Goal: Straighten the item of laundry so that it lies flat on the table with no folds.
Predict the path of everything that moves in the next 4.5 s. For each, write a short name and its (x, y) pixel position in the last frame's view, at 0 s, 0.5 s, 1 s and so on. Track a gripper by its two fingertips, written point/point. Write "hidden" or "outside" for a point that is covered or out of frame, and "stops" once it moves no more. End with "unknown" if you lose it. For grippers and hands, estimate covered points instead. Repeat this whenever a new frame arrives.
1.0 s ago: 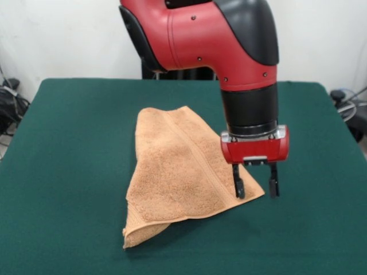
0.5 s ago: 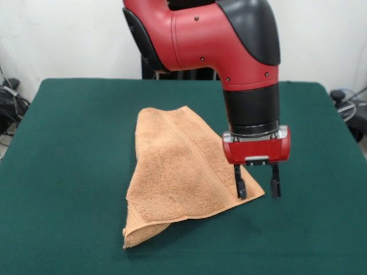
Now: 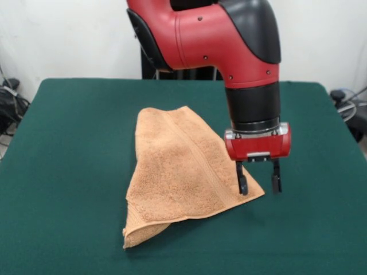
gripper: (276, 192)/(252, 193) (278, 183)/(254, 185) (277, 186)/(255, 188) (279, 190)/(256, 192) (278, 190)/(256, 192) (279, 191)/(257, 192) (278, 191)/(256, 193) stops

